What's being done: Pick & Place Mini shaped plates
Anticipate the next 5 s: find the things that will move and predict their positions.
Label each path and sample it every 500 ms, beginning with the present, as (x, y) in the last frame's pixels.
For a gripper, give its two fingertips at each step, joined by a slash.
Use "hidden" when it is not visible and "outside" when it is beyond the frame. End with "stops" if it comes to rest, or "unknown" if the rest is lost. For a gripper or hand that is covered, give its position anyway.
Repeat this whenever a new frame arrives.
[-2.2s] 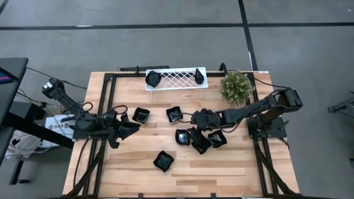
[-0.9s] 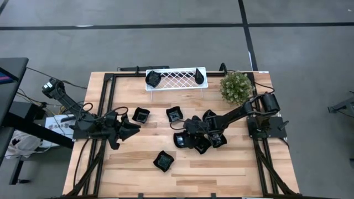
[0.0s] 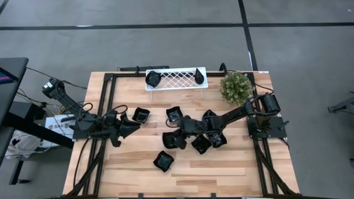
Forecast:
small black square dish: (170, 140) (155, 129) (151, 122) (152, 122) (153, 120) (154, 119) (154, 119) (154, 119) (153, 120) (153, 122) (152, 126)
robot's left gripper: (140, 124)/(139, 127) (138, 113)/(138, 114) (146, 115)/(145, 117) (143, 111)/(143, 115) (144, 116)/(144, 117) (148, 120)/(149, 121) (148, 115)/(149, 116) (149, 113)/(150, 114) (149, 114)/(149, 114) (150, 115)/(150, 115) (150, 119)/(150, 119)
robot's right gripper: (172, 135)/(172, 135) (157, 122)/(157, 122) (154, 114)/(154, 114) (156, 114)/(156, 114) (157, 112)/(157, 112) (157, 112)/(157, 112) (158, 113)/(158, 113) (158, 113)/(158, 113) (158, 114)/(158, 113) (155, 115)/(157, 112) (155, 116)/(158, 110)

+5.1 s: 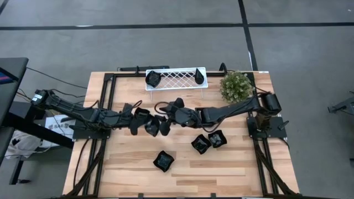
small black square dish: (152, 127) (152, 118) (147, 87) (148, 78) (152, 76) (153, 78) stops
robot's left gripper: (150, 120)/(150, 120) (150, 114)/(150, 114) (144, 80)/(144, 80) (145, 73)/(145, 73) (148, 70)/(148, 70) (149, 71)/(150, 72) (149, 68)/(150, 69) (144, 75)/(145, 77) (149, 97)/(148, 100) (149, 108)/(148, 110) (148, 113)/(147, 115)
robot's right gripper: (155, 116)/(159, 109) (161, 106)/(165, 98) (173, 78)/(178, 70) (176, 69)/(181, 63) (174, 71)/(179, 66) (174, 72)/(179, 66) (174, 74)/(179, 68) (186, 82)/(190, 76) (198, 96)/(201, 90) (196, 102)/(198, 96) (200, 118)/(203, 114)

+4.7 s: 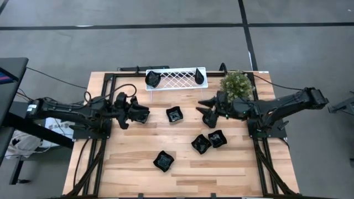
small black leaf-shaped dish: (210, 118) (210, 118) (210, 118) (210, 118) (210, 118) (209, 119) (204, 122) (192, 116) (181, 111) (171, 107) (165, 108)
robot's left gripper: (149, 109)/(148, 111) (146, 121)/(144, 123) (143, 126)/(141, 128) (143, 126)/(141, 128) (143, 127)/(141, 129) (143, 127)/(141, 129) (143, 128)/(142, 130) (143, 128)/(142, 130) (144, 124)/(142, 126) (144, 111)/(143, 112) (149, 108)/(147, 108)
robot's right gripper: (196, 107)/(198, 102) (205, 118)/(209, 116) (206, 124)/(210, 122) (213, 122)/(218, 121) (212, 122)/(218, 121) (210, 124)/(215, 123) (209, 123)/(212, 123) (207, 123)/(207, 123) (192, 115)/(192, 115) (177, 106)/(177, 106) (169, 107)/(169, 107)

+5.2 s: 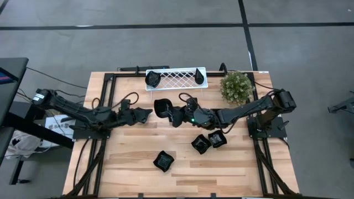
small black leaf-shaped dish: (163, 108) (165, 107) (167, 104) (163, 106) (157, 109) (157, 109) (156, 109) (156, 109) (155, 107) (154, 97) (153, 78)
robot's left gripper: (153, 110)/(152, 111) (153, 109)/(153, 111) (152, 109)/(154, 110) (153, 111)/(155, 111) (154, 112)/(155, 112) (153, 113)/(154, 113) (153, 113)/(153, 113) (154, 112)/(154, 112) (153, 110)/(153, 110) (150, 98)/(150, 98) (145, 79)/(145, 79)
robot's right gripper: (169, 107)/(169, 107) (171, 109)/(171, 109) (174, 105)/(174, 105) (170, 106)/(170, 106) (162, 108)/(162, 108) (164, 108)/(164, 108) (163, 108)/(163, 108) (159, 113)/(163, 111) (162, 117)/(168, 110) (175, 105)/(181, 98) (184, 85)/(191, 78)

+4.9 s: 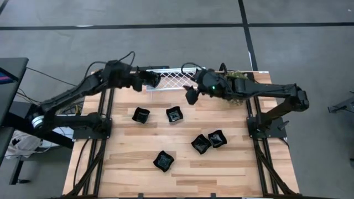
robot's left gripper: (143, 80)/(143, 80) (146, 78)/(146, 78) (145, 77)/(146, 77) (143, 75)/(146, 76) (145, 86)/(147, 88) (149, 112)/(150, 114) (145, 129)/(146, 131) (143, 136)/(144, 138) (144, 134)/(145, 136) stops
robot's right gripper: (183, 87)/(190, 80) (185, 85)/(191, 78) (185, 86)/(191, 80) (184, 86)/(191, 79) (179, 86)/(185, 79) (174, 107)/(179, 99) (171, 125)/(173, 116) (172, 128)/(173, 119) (174, 126)/(175, 117) (172, 129)/(173, 120) (173, 126)/(173, 121)

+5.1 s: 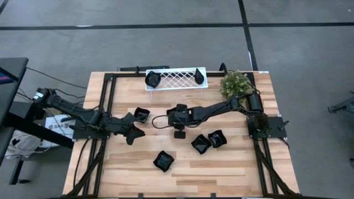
small black square dish: (174, 114) (171, 113) (169, 111) (166, 102) hidden hidden hidden hidden (175, 75) stops
robot's left gripper: (144, 133)/(145, 135) (144, 133)/(145, 135) (144, 133)/(145, 135) (145, 131)/(145, 133) (145, 124)/(147, 126) (145, 122)/(147, 124) (145, 122)/(147, 124) (145, 123)/(147, 125) (143, 128)/(144, 130) stops
robot's right gripper: (173, 125)/(173, 122) (173, 125)/(173, 124) (165, 123)/(165, 123) (164, 99)/(164, 99) (169, 81)/(169, 81) (171, 84)/(171, 84) (171, 83)/(171, 81) (169, 90)/(169, 84) (175, 103)/(175, 95) (193, 122)/(194, 115) (210, 139)/(214, 135)

